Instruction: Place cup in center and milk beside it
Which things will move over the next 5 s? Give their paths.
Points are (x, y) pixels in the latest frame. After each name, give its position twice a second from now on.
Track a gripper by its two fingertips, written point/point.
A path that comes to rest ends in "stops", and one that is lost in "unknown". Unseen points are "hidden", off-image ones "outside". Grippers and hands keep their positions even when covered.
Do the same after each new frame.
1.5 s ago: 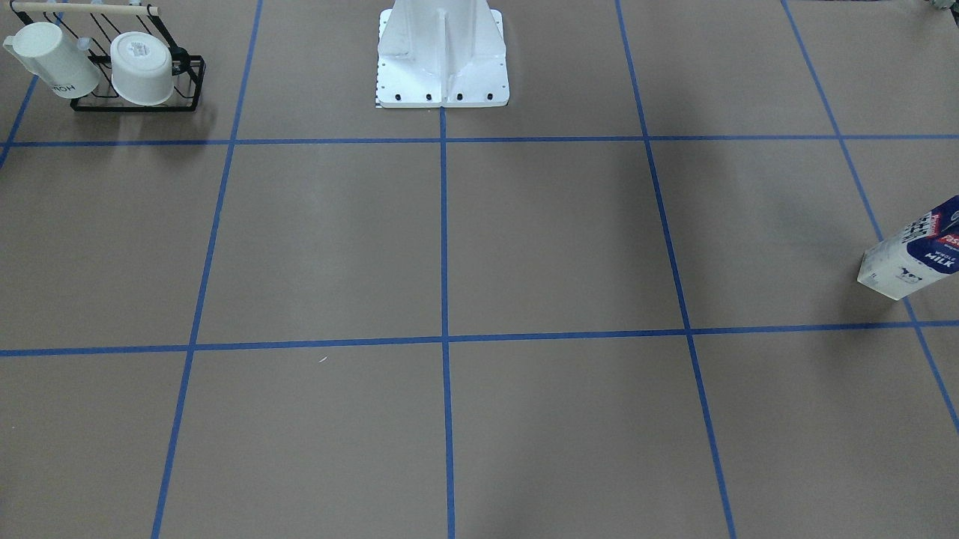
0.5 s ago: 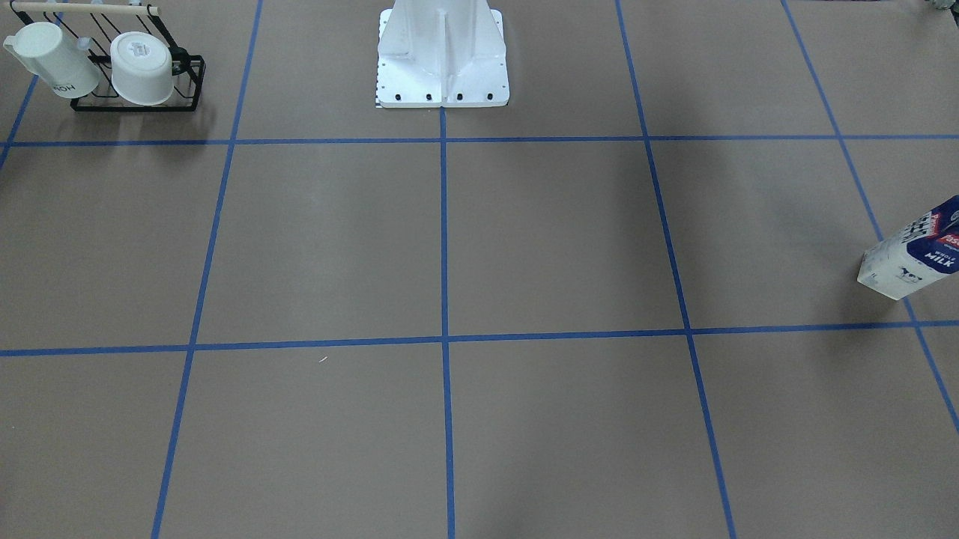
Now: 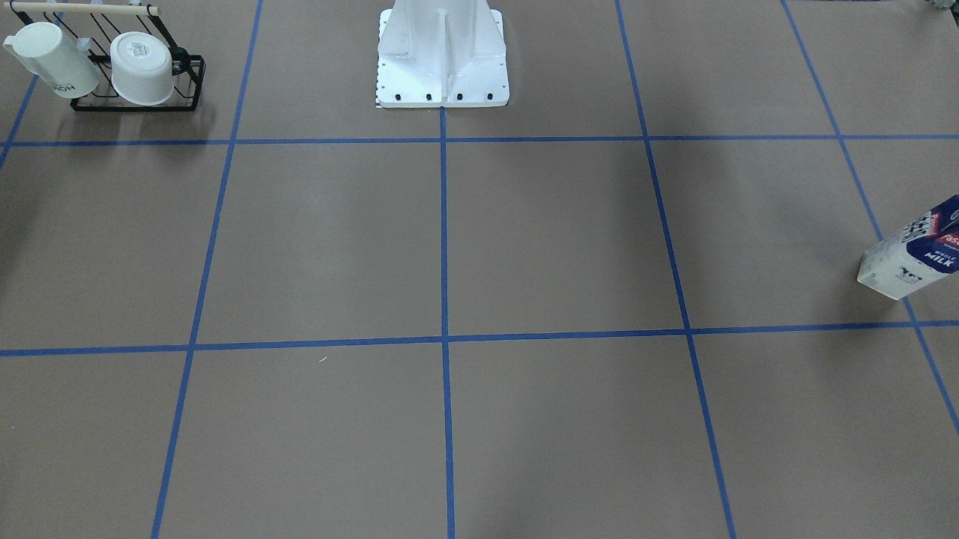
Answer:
white cup: hidden hidden (316, 334) (357, 338) (403, 341) (409, 336) (415, 331) stops
robot's right gripper: outside outside (239, 314)/(236, 314) (351, 336)/(349, 335) (382, 326)/(380, 326) (395, 316)/(389, 315) (416, 309)/(380, 300) (368, 302)/(308, 289) (222, 290)/(153, 288) (120, 275)/(46, 281) (108, 275)/(34, 281)

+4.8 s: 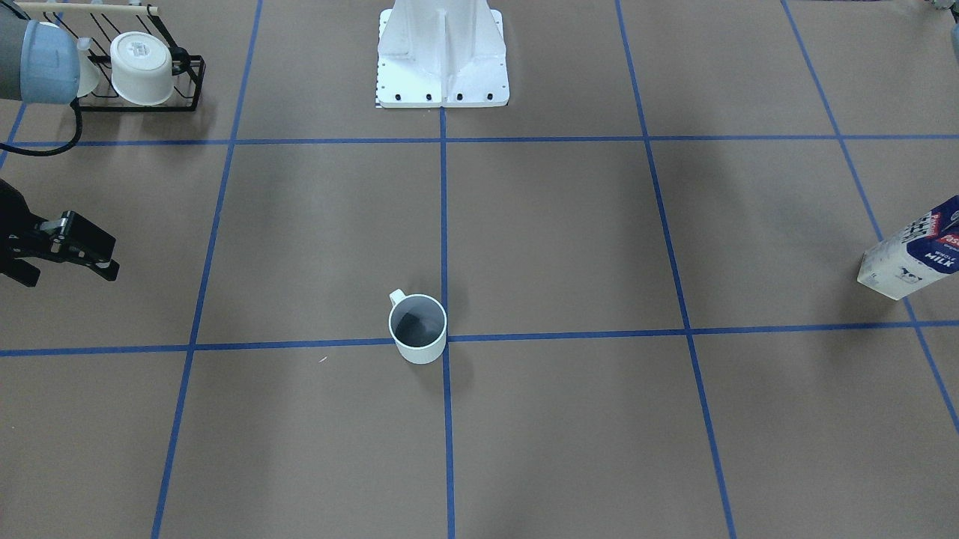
blue and white milk carton: (914, 253) (914, 253) (914, 253) (914, 253) (911, 254) (908, 254) (836, 263) (697, 280) (585, 292) (536, 291) (486, 291)
robot's left gripper: outside outside/(954, 217) outside/(955, 234) outside/(950, 234) outside/(954, 236) outside/(950, 229) (933, 256)/(898, 248) (738, 268)/(706, 268) (601, 275)/(570, 278) (534, 275)/(503, 278) (506, 279)/(476, 282)

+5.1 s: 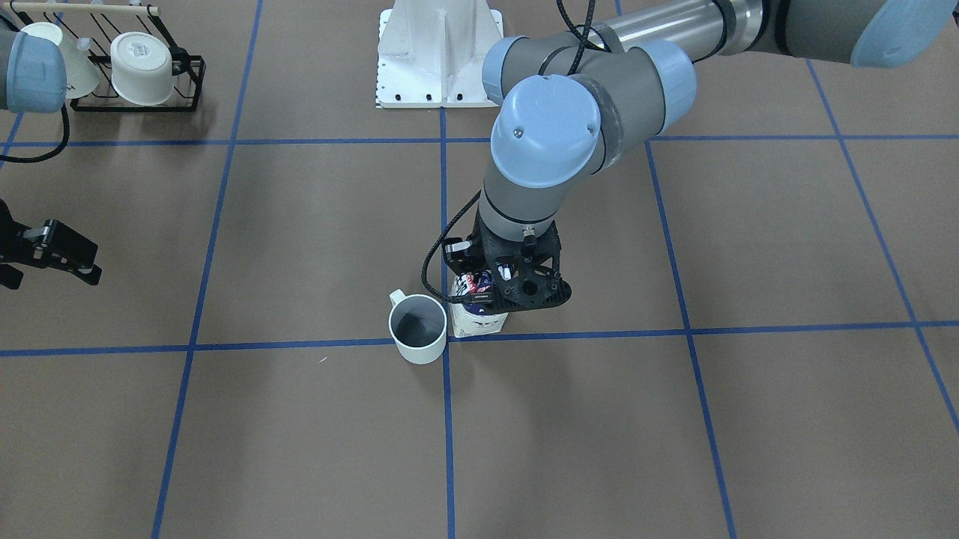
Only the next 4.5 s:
robot's left gripper: (504, 280)/(475, 283) (501, 280)/(470, 283) (511, 275)/(447, 281) (587, 272)/(517, 279) (841, 236)/(774, 237) outside/(923, 206) outside/(955, 207) outside stops
robot's right gripper: (96, 279)/(22, 283) (96, 278)/(23, 283) (96, 278)/(23, 282) (65, 277)/outside outside outside outside outside outside outside

